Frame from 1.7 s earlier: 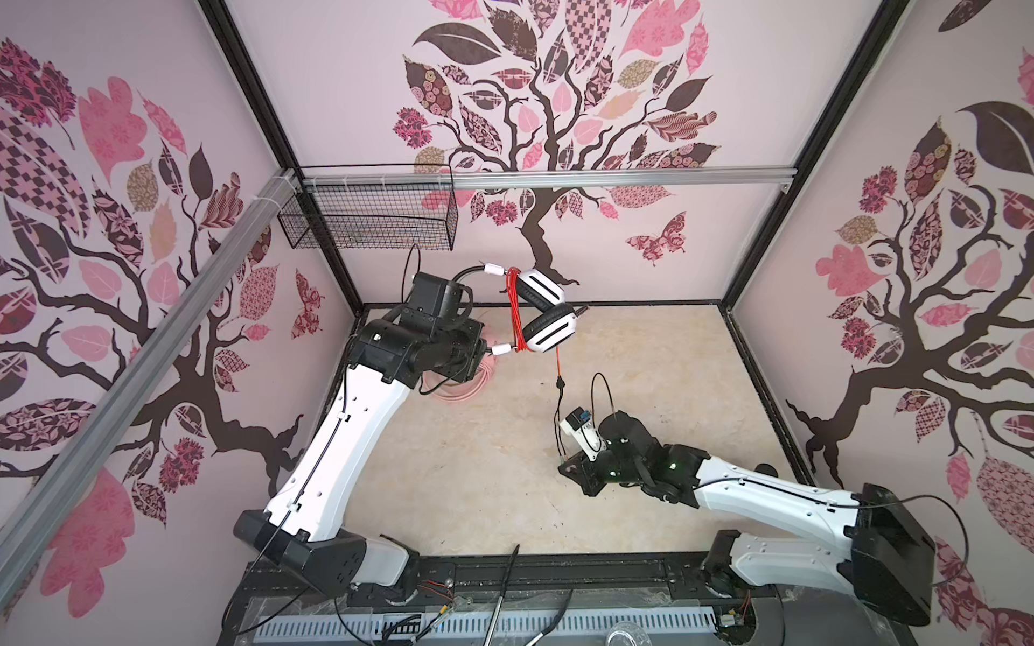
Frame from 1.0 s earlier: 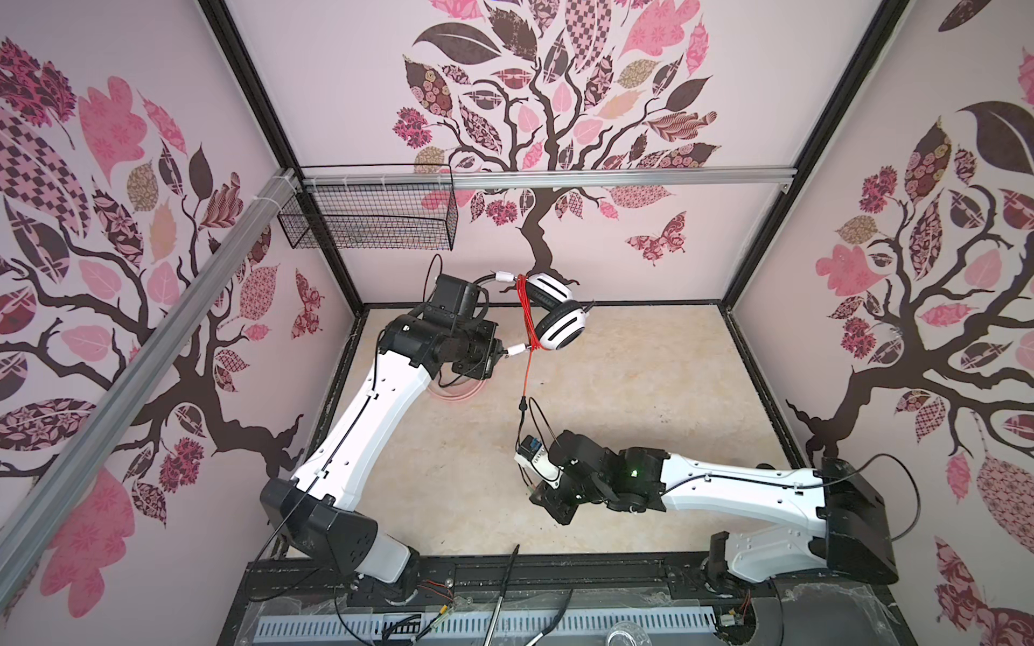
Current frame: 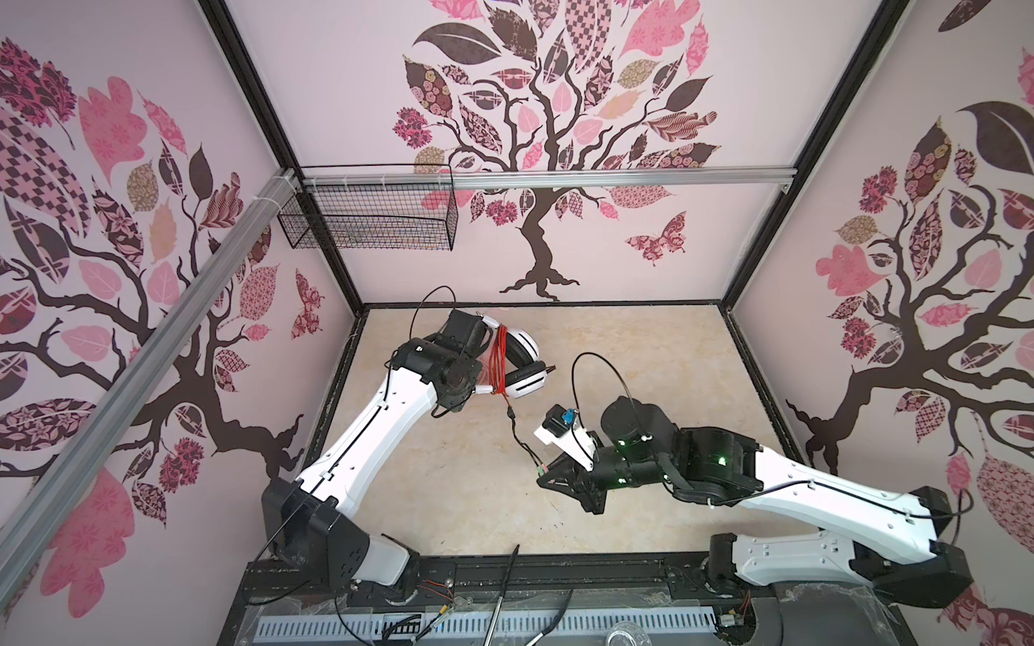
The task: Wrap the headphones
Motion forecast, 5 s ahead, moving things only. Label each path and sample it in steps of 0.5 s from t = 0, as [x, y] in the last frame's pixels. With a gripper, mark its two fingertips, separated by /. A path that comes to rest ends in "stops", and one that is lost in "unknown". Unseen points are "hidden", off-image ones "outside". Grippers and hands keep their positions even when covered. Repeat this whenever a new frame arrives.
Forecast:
white and black headphones with red cable: [502, 360] [513, 391] [522, 417] [526, 423] [532, 422] [535, 421] [536, 418] [541, 418] [547, 409] [553, 414] [558, 414]
robot's left gripper: [461, 386]/[462, 384] [471, 411]/[472, 409] [476, 417]/[477, 416] [469, 423]/[471, 423] [488, 419]/[490, 418] [495, 420]/[497, 419] [495, 420]/[497, 419] [502, 423]/[504, 422] [515, 410]/[516, 409] [517, 415]/[519, 414] [522, 403]/[524, 403]
robot's right gripper: [538, 483]/[540, 479] [550, 414]/[552, 410] [571, 399]/[574, 396] [580, 401]/[583, 398] [572, 404]/[577, 400] [565, 420]/[586, 407] [603, 430]/[633, 425] [619, 453]/[647, 453] [618, 451]/[645, 452] [606, 434]/[636, 431] [579, 415]/[605, 407]

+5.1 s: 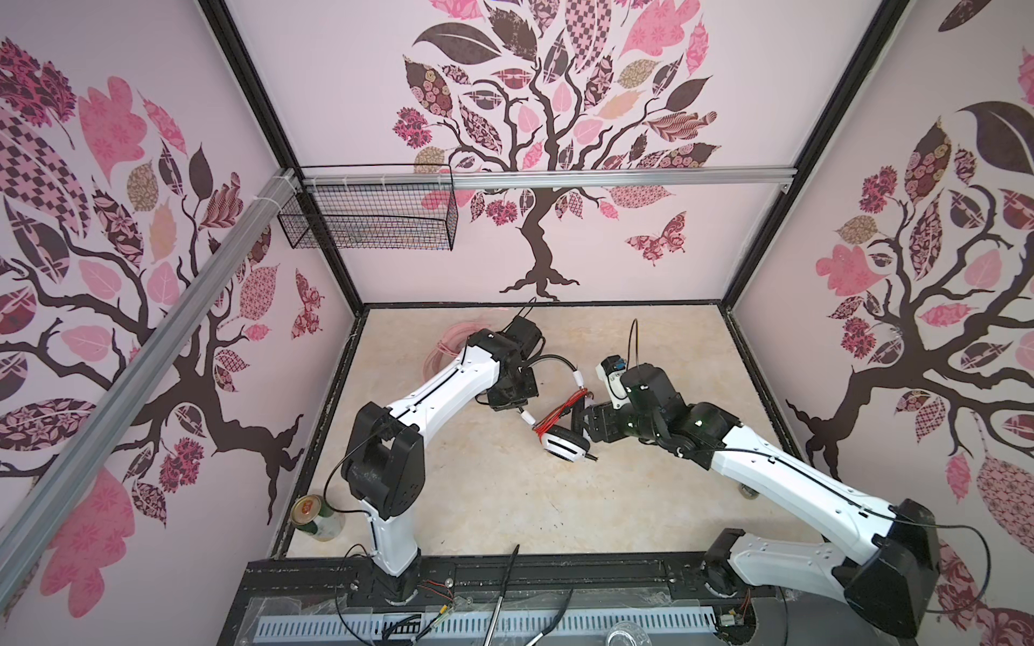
robot's right gripper: [579, 417]/[605, 410] [570, 426]/[600, 417] [574, 418]/[598, 412] [582, 419]/[604, 411] [587, 421]/[608, 412] [586, 424]/[608, 414] [582, 432]/[610, 417] [602, 436]/[635, 423] [616, 445]/[650, 443] stops

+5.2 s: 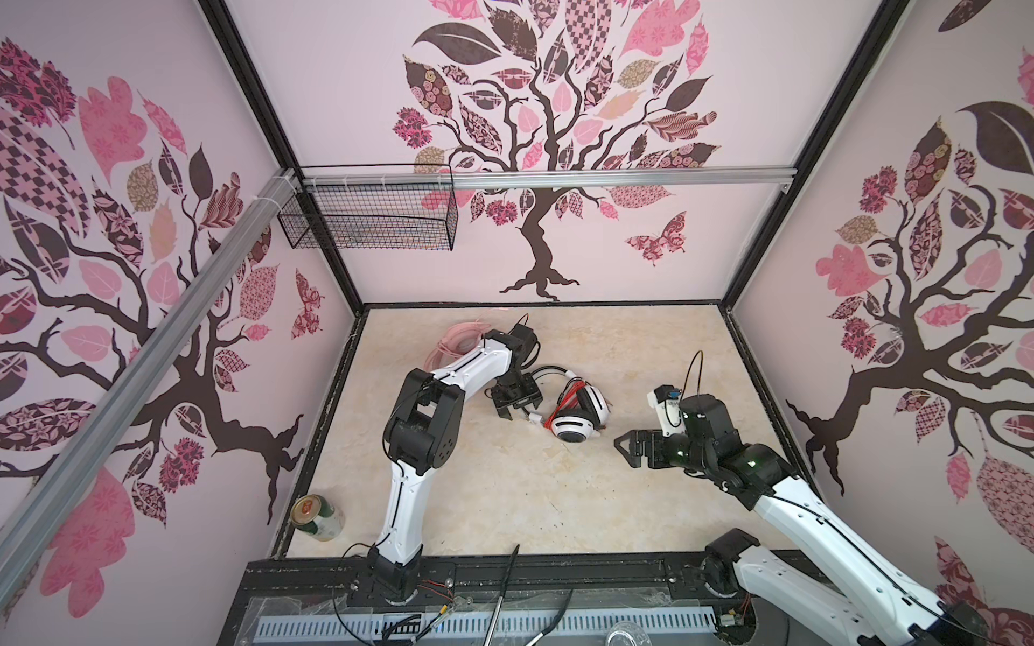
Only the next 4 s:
robot's left gripper: [511, 418]/[534, 407] [496, 381]/[532, 362] [448, 385]/[488, 372] [398, 398]/[441, 383] [391, 391]/[433, 377] [372, 401]/[413, 384] [382, 401]/[421, 390] [386, 395]/[425, 386] [397, 392]/[435, 388]
robot's right gripper: [615, 443]/[648, 441] [615, 440]/[649, 438] [646, 403]/[682, 415] [675, 401]/[719, 409] [659, 402]/[702, 404] [665, 387]/[707, 393] stops

